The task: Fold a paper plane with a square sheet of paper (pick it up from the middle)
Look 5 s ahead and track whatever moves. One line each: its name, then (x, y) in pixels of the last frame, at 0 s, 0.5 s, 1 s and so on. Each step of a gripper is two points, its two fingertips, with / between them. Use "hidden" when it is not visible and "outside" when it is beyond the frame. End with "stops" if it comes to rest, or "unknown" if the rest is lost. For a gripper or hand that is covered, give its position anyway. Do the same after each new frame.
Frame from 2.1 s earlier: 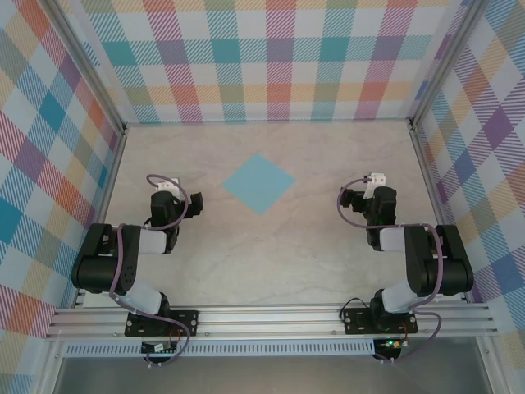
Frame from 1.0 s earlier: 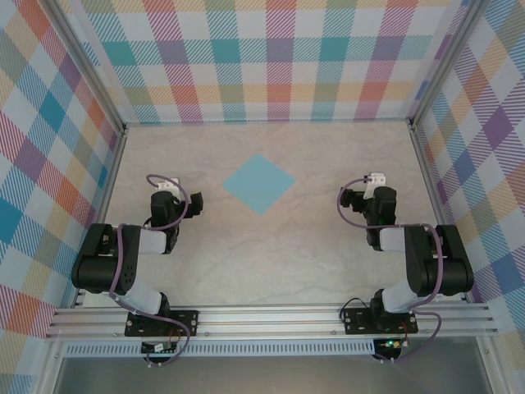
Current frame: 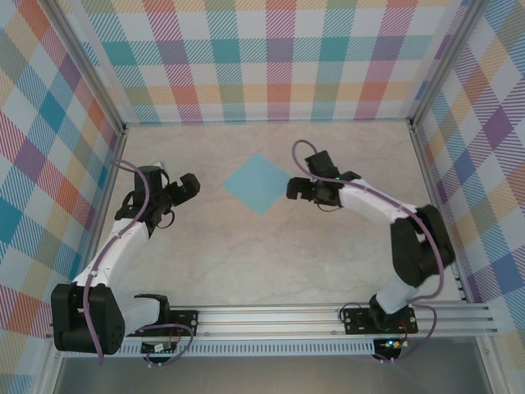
light blue paper sheet: (259, 183) (259, 183) (271, 190) (289, 202) stops
robot's left gripper: (170, 195)/(194, 182) (173, 204)/(197, 191) (174, 205)/(198, 192) (175, 208)/(199, 195) (175, 208)/(199, 195) (175, 210)/(199, 197) (175, 211)/(200, 198) stops
robot's right gripper: (293, 191)/(320, 195) (273, 173)/(296, 173) (284, 181)/(308, 181) (306, 210)/(332, 210) (281, 198)/(307, 204) (277, 199)/(303, 205) (279, 201)/(301, 206) (282, 201)/(298, 205) (278, 200)/(304, 205) (276, 202)/(301, 207) (280, 203)/(297, 206)

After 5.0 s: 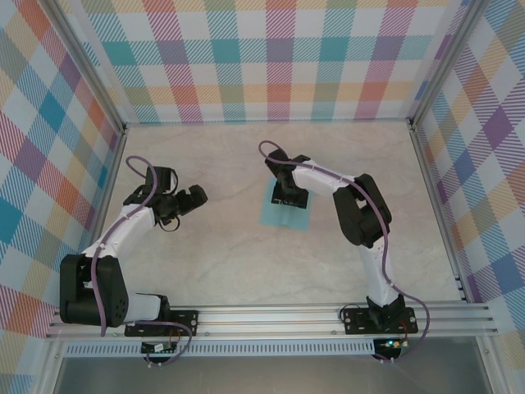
light blue paper sheet: (287, 204) (259, 199) (260, 209) (259, 214) (262, 216) (262, 216) (263, 218) (266, 218) stops
robot's left gripper: (179, 212)/(203, 199) (205, 212)/(219, 201) (239, 217)/(244, 213) (256, 219)/(256, 219) (257, 220)/(257, 220) (257, 220)/(257, 220) (252, 216)/(254, 215) (236, 214)/(243, 211) (233, 215)/(241, 211) (239, 214)/(246, 210) (246, 214)/(252, 211)
robot's right gripper: (280, 203)/(297, 206) (259, 199)/(265, 201) (259, 209)/(263, 211) (261, 215)/(266, 217) (266, 216)/(279, 220) (262, 216)/(276, 219) (268, 219)/(277, 221) (271, 219)/(278, 220) stops

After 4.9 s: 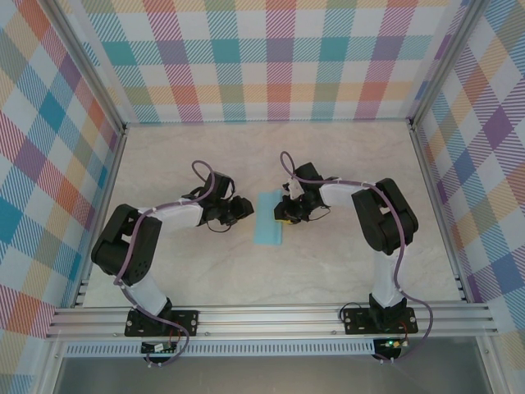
robot's left gripper: (246, 215)/(252, 211) (246, 214)/(251, 210) (249, 215)/(254, 212) (258, 217)/(262, 215) (260, 218)/(264, 216) (259, 221)/(262, 220) (259, 222)/(261, 221) (259, 222)/(260, 221) (259, 221)/(260, 221) (260, 221)/(261, 220) (259, 218)/(262, 217)
robot's right gripper: (275, 219)/(278, 220) (275, 219)/(279, 220) (275, 219)/(279, 220) (275, 219)/(279, 220) (275, 219)/(279, 220) (275, 219)/(279, 220) (274, 215)/(282, 218) (273, 208)/(279, 210) (271, 212)/(276, 214) stops

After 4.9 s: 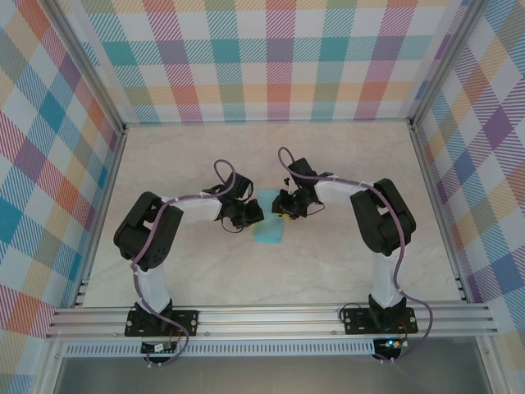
robot's right gripper: (274, 213)/(279, 215) (274, 214)/(279, 216) (273, 213)/(278, 215) (275, 226)/(278, 227) (275, 233)/(277, 234) (277, 240)/(279, 242) (274, 209)/(277, 210) (279, 203)/(281, 204) (278, 195)/(280, 196) (280, 193)/(283, 195) (283, 193)/(284, 193)

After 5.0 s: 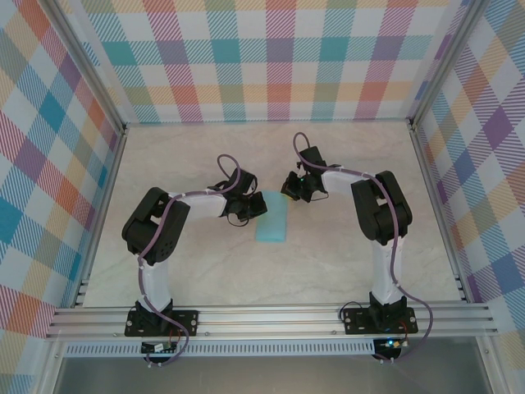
robot's left gripper: (264, 212)/(265, 211) (259, 210)/(261, 209) (269, 203)/(271, 203) (271, 200)/(272, 200) (268, 199)/(269, 198) (277, 197)/(279, 196) stops
robot's right gripper: (283, 193)/(284, 193) (271, 201)/(271, 201) (278, 199)/(279, 199) (278, 205)/(278, 205) (271, 210)/(271, 210) (282, 208)/(283, 209) (278, 213)/(279, 213) (277, 214)/(277, 215) (276, 224)/(277, 224) (277, 239)/(277, 239) (282, 249)/(284, 250)

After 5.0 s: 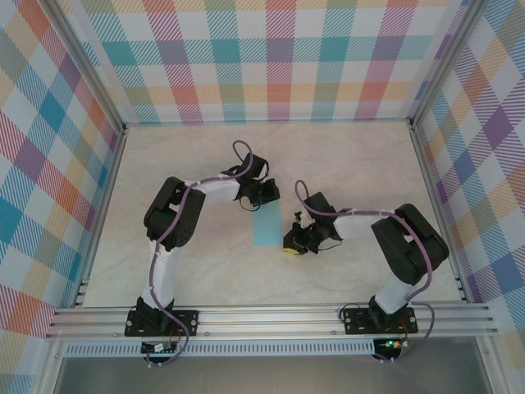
light blue paper sheet: (267, 219) (267, 219) (267, 219) (266, 223) (264, 227) (263, 231) stops
robot's left gripper: (276, 198)/(278, 197) (254, 179)/(265, 174) (218, 220)/(234, 211) (220, 233)/(237, 223) (210, 237)/(229, 226) (201, 242)/(221, 229) (203, 243)/(224, 230) (203, 244)/(224, 231) (214, 241)/(232, 231) (219, 241)/(236, 231) (226, 243)/(239, 235)
robot's right gripper: (282, 249)/(283, 249) (276, 205)/(284, 207) (263, 205)/(275, 205) (265, 219)/(277, 219) (256, 225)/(278, 222) (249, 229)/(273, 226) (248, 229)/(275, 225) (250, 229)/(274, 226) (252, 228)/(273, 226) (252, 229)/(273, 226) (252, 223)/(270, 221)

